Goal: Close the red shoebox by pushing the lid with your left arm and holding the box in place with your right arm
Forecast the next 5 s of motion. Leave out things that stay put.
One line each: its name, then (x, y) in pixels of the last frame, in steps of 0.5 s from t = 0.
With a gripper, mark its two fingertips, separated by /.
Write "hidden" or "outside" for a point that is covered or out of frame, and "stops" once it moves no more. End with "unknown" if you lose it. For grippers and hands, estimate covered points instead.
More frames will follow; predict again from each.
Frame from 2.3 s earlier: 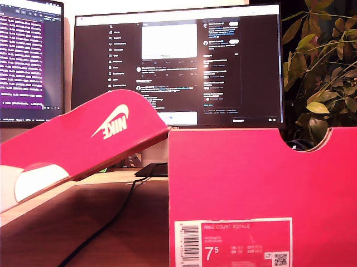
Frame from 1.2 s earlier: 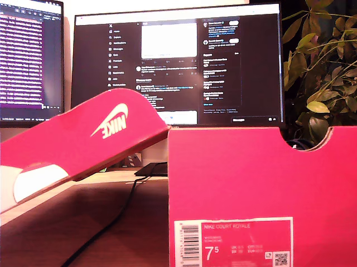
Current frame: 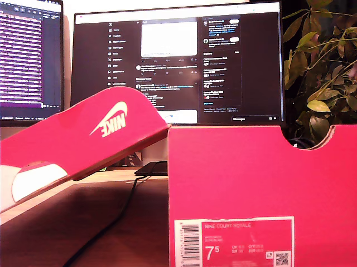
red Nike shoebox: (229, 184) (230, 182) (231, 181) (227, 169) (226, 167) (225, 165) (232, 166) (231, 169) (225, 171) (220, 172) (225, 182)
right gripper: outside outside outside outside outside (335, 181)/(341, 184) (335, 181)/(341, 184) (330, 177)/(336, 180) (322, 172)/(329, 175) (316, 169)/(323, 172) (313, 168)/(320, 171)

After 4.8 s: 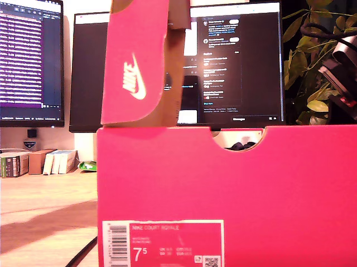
red Nike shoebox: (218, 172) (237, 197) (233, 198) (229, 198) (226, 198) (223, 199) (220, 199) (220, 199) (220, 200) (219, 202) (218, 203)
right gripper: (313, 168)/(320, 171) outside (298, 139)/(306, 142) (289, 136)/(297, 139) (280, 132)/(288, 136) (290, 103)/(296, 107) (320, 49)/(325, 54) outside outside outside outside

